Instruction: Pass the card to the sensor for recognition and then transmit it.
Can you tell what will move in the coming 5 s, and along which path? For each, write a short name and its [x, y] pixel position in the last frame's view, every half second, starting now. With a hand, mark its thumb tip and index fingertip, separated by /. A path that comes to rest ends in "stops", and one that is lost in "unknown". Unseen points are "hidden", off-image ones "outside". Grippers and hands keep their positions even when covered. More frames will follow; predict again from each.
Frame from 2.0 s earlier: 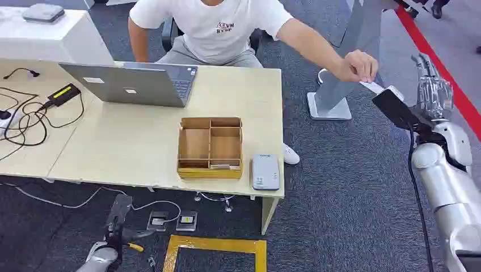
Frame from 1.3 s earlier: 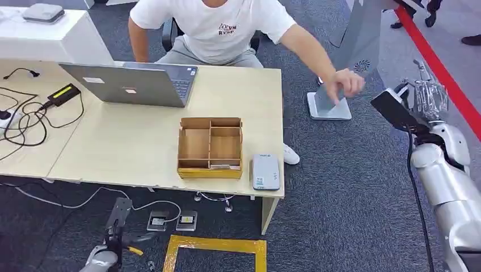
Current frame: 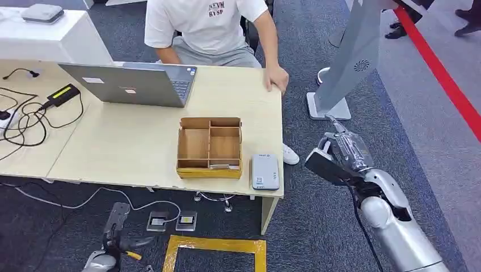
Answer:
white ID card: [324, 150] [310, 154] [300, 148] [292, 150] [293, 159] [293, 168] [294, 171] [294, 171] [290, 163] [283, 153] [276, 142]
left robot hand: [153, 239]/[128, 207] [151, 242]/[126, 210] [151, 243]/[125, 210] [152, 242]/[127, 210] [154, 241]/[129, 208] [156, 240]/[132, 207] [159, 235]/[136, 201] [160, 234]/[139, 199] [161, 234]/[140, 199] stops
right robot hand: [325, 147]/[325, 140] [311, 151]/[310, 144] [301, 145]/[299, 139] [293, 147]/[290, 141] [294, 156]/[291, 150] [295, 165]/[292, 159] [296, 169]/[293, 164] [296, 169]/[293, 164] [291, 161]/[288, 156] [284, 150]/[281, 145] [278, 140]/[273, 134]

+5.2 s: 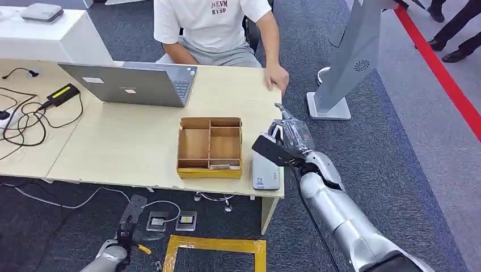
white ID card: [274, 137] [265, 139] [263, 145] [263, 154] [265, 165] [269, 168] [274, 171] [276, 173] [276, 173] [292, 122] [309, 72]
right robot hand: [275, 135]/[271, 129] [267, 137]/[262, 132] [264, 143]/[260, 138] [265, 152]/[261, 148] [268, 163]/[264, 159] [271, 167]/[267, 163] [276, 170]/[272, 166] [277, 171]/[274, 168] [277, 171]/[274, 168] [295, 119]/[290, 116] [312, 67]/[306, 64]
human hand on the right: [270, 90]/[283, 92] [270, 90]/[283, 92] [270, 90]/[283, 92] [270, 90]/[283, 92] [270, 90]/[283, 92] [270, 90]/[283, 92] [270, 90]/[283, 92] [270, 90]/[283, 92] [269, 90]/[282, 92] [277, 88]/[290, 89] [286, 86]/[298, 86]

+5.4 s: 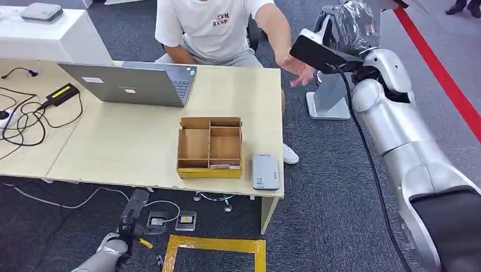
white ID card: [322, 32] [306, 46] [290, 60] [276, 89] [270, 103] [270, 105] [269, 107] [271, 105] [269, 100] stops
left robot hand: [166, 229]/[146, 194] [165, 228]/[145, 194] [165, 228]/[144, 193] [164, 228]/[143, 193] [163, 231]/[141, 196] [161, 236]/[139, 201] [159, 241]/[136, 206] stops
right robot hand: [325, 26]/[319, 22] [309, 42]/[307, 29] [293, 58]/[295, 37] [287, 62]/[293, 23] [284, 70]/[293, 25] [280, 84]/[292, 41] [276, 98]/[291, 57] [277, 107]/[292, 68] [273, 131]/[283, 77] [263, 149]/[268, 91] [254, 169]/[253, 117]
human hand on the left: outside outside [224, 55]/[225, 62] [214, 94]/[211, 101] [216, 107]/[208, 113] [226, 97]/[216, 102] [236, 87]/[224, 91] [234, 21]/[234, 32] outside outside outside
human hand on the right: [292, 84]/[304, 83] [288, 75]/[300, 73] [283, 66]/[296, 63] [272, 89]/[281, 90] [266, 104]/[273, 106] [265, 106]/[273, 108] [265, 109]/[272, 110] [265, 104]/[274, 106] [265, 98]/[272, 98] stops

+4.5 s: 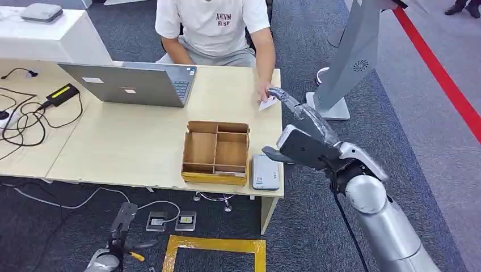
white ID card: [268, 102] [268, 102] [268, 102] [268, 102] [268, 103] [268, 103] [267, 102] [267, 101] [266, 109] [265, 124] [263, 138]
left robot hand: [158, 243]/[135, 208] [157, 243]/[135, 208] [158, 244]/[136, 208] [159, 244]/[137, 208] [162, 241]/[141, 206] [164, 238]/[144, 203] stops
right robot hand: [263, 149]/[268, 91] [254, 169]/[253, 117] [252, 178]/[252, 126] [248, 174]/[253, 121] [251, 171]/[260, 122] [254, 167]/[268, 123] [265, 166]/[280, 125] [280, 167]/[295, 126] [283, 171]/[295, 128] [277, 178]/[284, 130] [271, 185]/[274, 133]
human hand on the right: [264, 100]/[271, 101] [264, 101]/[272, 101] [264, 100]/[272, 101] [264, 100]/[272, 101] [263, 101]/[272, 101] [263, 101]/[271, 101] [263, 101]/[271, 101] [263, 99]/[271, 100] [263, 106]/[269, 113] [262, 120]/[265, 135] [262, 133]/[262, 157]

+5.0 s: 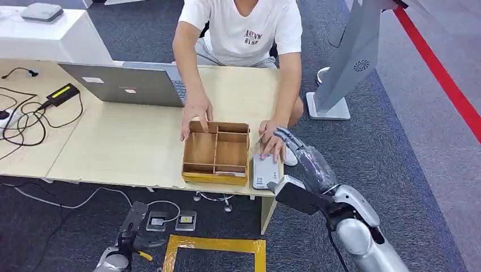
white ID card: [263, 138] [265, 138] hidden [236, 82] [239, 86] stops
left robot hand: [165, 241]/[145, 207] [166, 237]/[145, 207] [166, 226]/[145, 206] [165, 222]/[146, 205] stops
right robot hand: [271, 185]/[274, 133] [259, 187]/[258, 133] [240, 187]/[235, 133] [229, 190]/[224, 136] [223, 189]/[216, 137] [219, 190]/[213, 140] [221, 189]/[216, 142] [226, 188]/[226, 142] [229, 189]/[231, 145] [230, 189]/[233, 147] [232, 191]/[233, 150]
human hand on the left: [211, 120]/[206, 131] [218, 120]/[211, 128] [230, 92]/[224, 98] [246, 38]/[247, 44] outside outside outside outside outside outside outside
human hand on the right: [262, 133]/[262, 157] [264, 131]/[265, 153] [255, 111]/[257, 127] [236, 78]/[234, 87] [238, 81]/[236, 90] stops

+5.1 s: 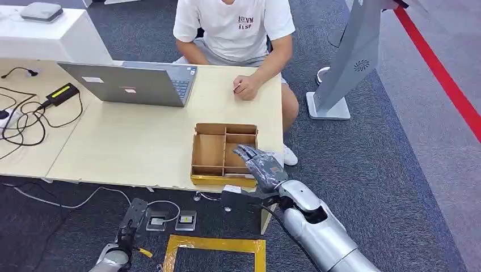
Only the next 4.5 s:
white ID card: [238, 87] [238, 87] [238, 87] [238, 87] [239, 87] [239, 87] [244, 84] [262, 79] hidden hidden
pale printed card: [239, 176] [239, 176] [239, 176] [239, 177] [239, 177] [244, 169] [257, 144] [263, 128] [266, 118] [268, 110]
cardboard organizer box: [225, 155] [225, 155] [225, 156] [225, 160] [226, 164] stops
right robot hand: [232, 192]/[233, 150] [237, 189]/[233, 158] [241, 186]/[233, 165] [242, 182]/[237, 165] [242, 177]/[240, 165] [248, 166]/[245, 159] [262, 140]/[258, 134] [269, 121]/[263, 116] [272, 111]/[266, 106] [274, 104]/[269, 98]
human hand on the right: [235, 83]/[234, 92] [235, 83]/[234, 92] [235, 83]/[235, 92] [236, 83]/[235, 92] [237, 83]/[236, 92] [236, 84]/[236, 92] [239, 81]/[238, 88] [256, 77]/[258, 86] [261, 91]/[266, 98] [263, 105]/[270, 110]

